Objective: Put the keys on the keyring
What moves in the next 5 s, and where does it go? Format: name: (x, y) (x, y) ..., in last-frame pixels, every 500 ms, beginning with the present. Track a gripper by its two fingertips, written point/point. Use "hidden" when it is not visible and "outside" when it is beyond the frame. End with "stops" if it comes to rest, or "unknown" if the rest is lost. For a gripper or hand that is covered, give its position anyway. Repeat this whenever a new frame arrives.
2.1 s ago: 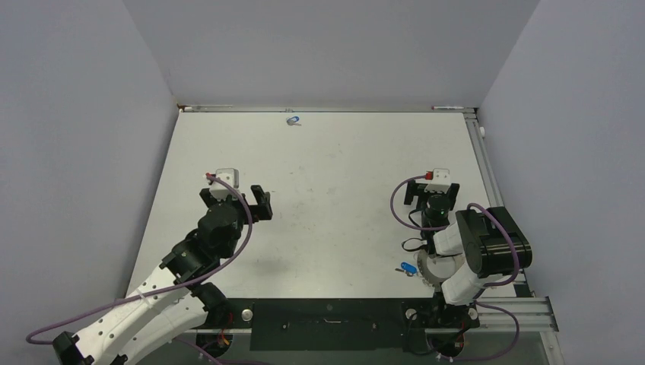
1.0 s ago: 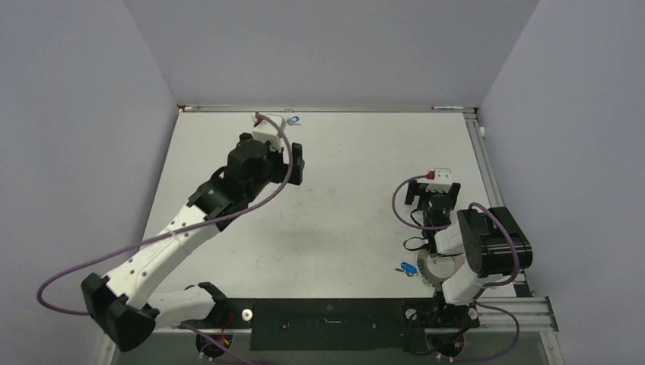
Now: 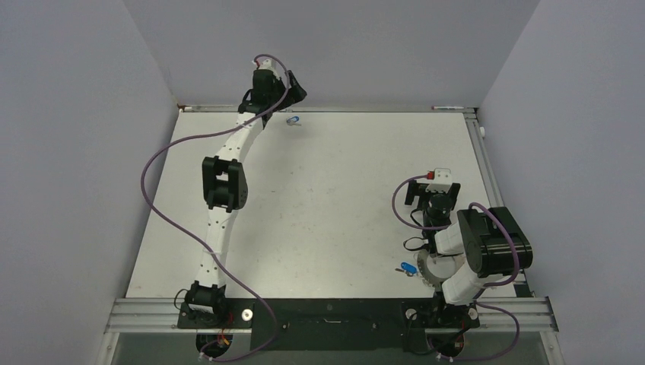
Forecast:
small key with blue head: (293, 121) (293, 121) (299, 123) (317, 138) (332, 162) hidden (316, 184) stops
robot's left gripper: (288, 100)/(306, 92) (287, 106)/(299, 93) (299, 114)/(310, 101) (320, 131)/(332, 123) (339, 162)/(352, 162) (317, 179)/(335, 182) (250, 169)/(280, 176) (247, 168)/(278, 174) (252, 169)/(283, 176) stops
robot's right gripper: (414, 186)/(442, 188) (414, 185)/(442, 188) (414, 185)/(442, 188) (414, 185)/(442, 188) (414, 185)/(442, 188) (415, 185)/(443, 188) (443, 146)/(466, 165) (439, 212)/(458, 237) (431, 243)/(442, 256) (428, 240)/(436, 250) (430, 235)/(434, 243)

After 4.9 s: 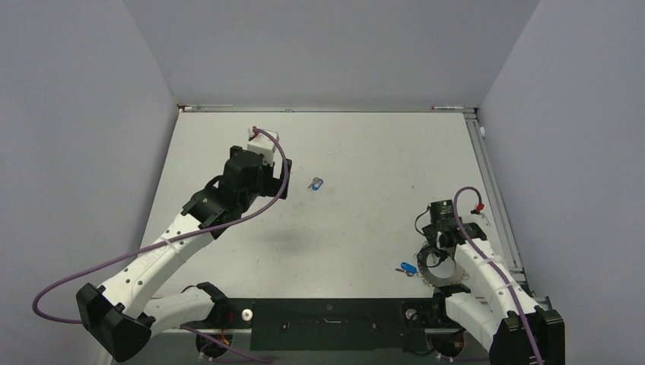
large metal keyring with keys: (441, 263) (440, 263) (434, 261) (405, 251) (365, 243) (358, 240) stops
key with blue tag: (407, 268) (407, 268) (406, 268) (403, 268) hidden (370, 259) (370, 260) (370, 260) (370, 260) (367, 262) (363, 264)
robot's right gripper: (430, 236)/(434, 244) (428, 239)/(431, 244) (428, 239)/(428, 239) (386, 231)/(387, 231) (322, 231)/(341, 238) (357, 224)/(375, 230) (394, 235)/(405, 241) (383, 245)/(390, 248) (382, 244)/(385, 246) (376, 247)/(379, 248) (374, 248)/(374, 248)

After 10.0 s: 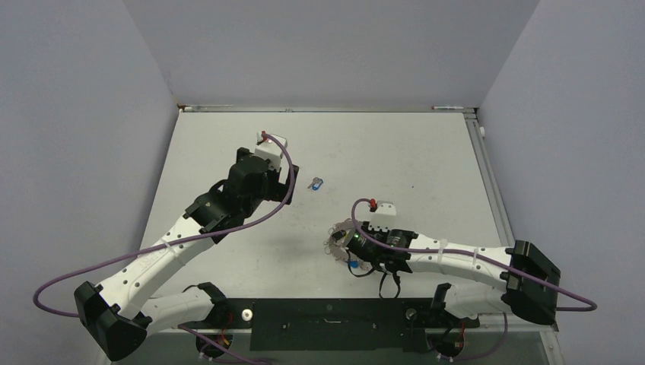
large metal keyring with keys: (348, 241) (345, 238) (348, 232) (348, 232) (342, 241) (330, 245) (316, 242) (317, 246) (313, 240) (315, 236) (318, 234)
robot's left gripper: (261, 171)/(291, 181) (264, 173)/(294, 184) (278, 177)/(304, 195) (291, 185)/(310, 211) (299, 197)/(312, 229) (306, 204)/(314, 240) (317, 211)/(320, 240) (323, 226)/(322, 241) (323, 237)/(323, 237) (321, 231)/(321, 231) (315, 230)/(315, 230)
robot's right gripper: (366, 247)/(371, 248) (358, 234)/(363, 234) (355, 219)/(360, 218) (349, 210)/(354, 208) (338, 218)/(342, 214) (326, 224)/(330, 220) (316, 230)/(319, 225) (313, 232)/(315, 227) (310, 230)/(312, 226) (322, 223)/(331, 208) (325, 228)/(332, 213)

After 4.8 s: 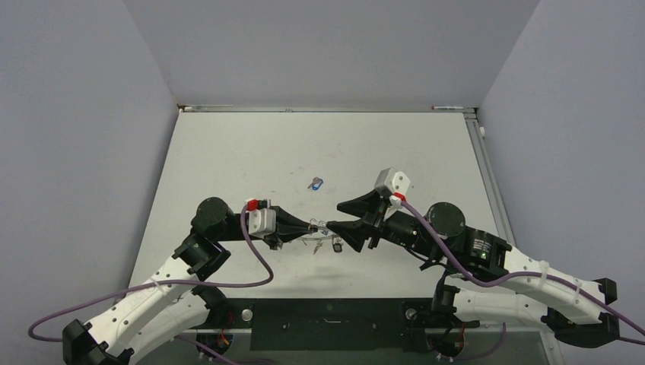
large metal keyring with keys: (319, 232) (316, 238) (314, 245) (315, 247) (317, 237) (315, 233) stops
robot's left gripper: (317, 229)/(317, 229) (316, 235)/(316, 235) (315, 250)/(315, 250) (314, 250)/(314, 250) (316, 236)/(316, 236) (316, 229)/(316, 229) (316, 229)/(316, 229) (316, 230)/(316, 230) (316, 230)/(316, 230) (314, 228)/(314, 228) (313, 225)/(313, 225)
robot's right gripper: (328, 222)/(336, 208) (315, 240)/(322, 218) (313, 250)/(317, 224) (318, 247)/(321, 229) (332, 238)/(336, 225) (321, 246)/(324, 239) (322, 233)/(325, 228) (323, 229)/(324, 227) (324, 226)/(325, 226) (325, 216)/(325, 215) (322, 214)/(323, 213)

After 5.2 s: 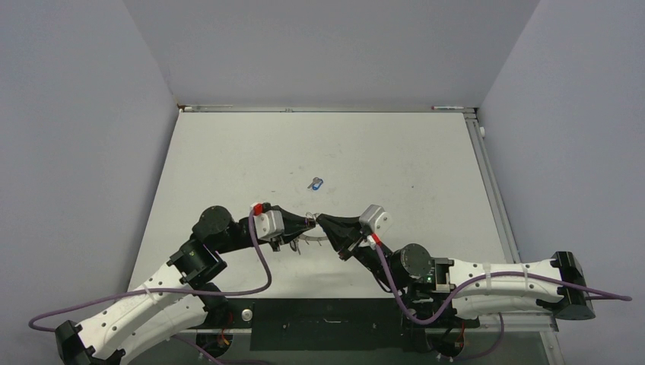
large metal keyring with keys: (312, 230) (311, 242) (316, 244) (317, 250) (325, 250) (342, 260) (349, 254) stops
robot's left gripper: (315, 222)/(315, 224) (294, 215)/(300, 237) (306, 218)/(308, 237) (316, 233)/(314, 252) (309, 244)/(307, 263) (306, 219)/(309, 237) (285, 203)/(303, 223) (278, 199)/(298, 212) stops
robot's right gripper: (318, 217)/(319, 217) (317, 223)/(317, 222) (322, 228)/(322, 227) (322, 230)/(322, 230) (325, 227)/(325, 226) (330, 222)/(330, 222) (366, 186)/(383, 187) (356, 220)/(369, 222) (355, 231)/(364, 232) (360, 231)/(368, 233) (362, 232)/(368, 233)

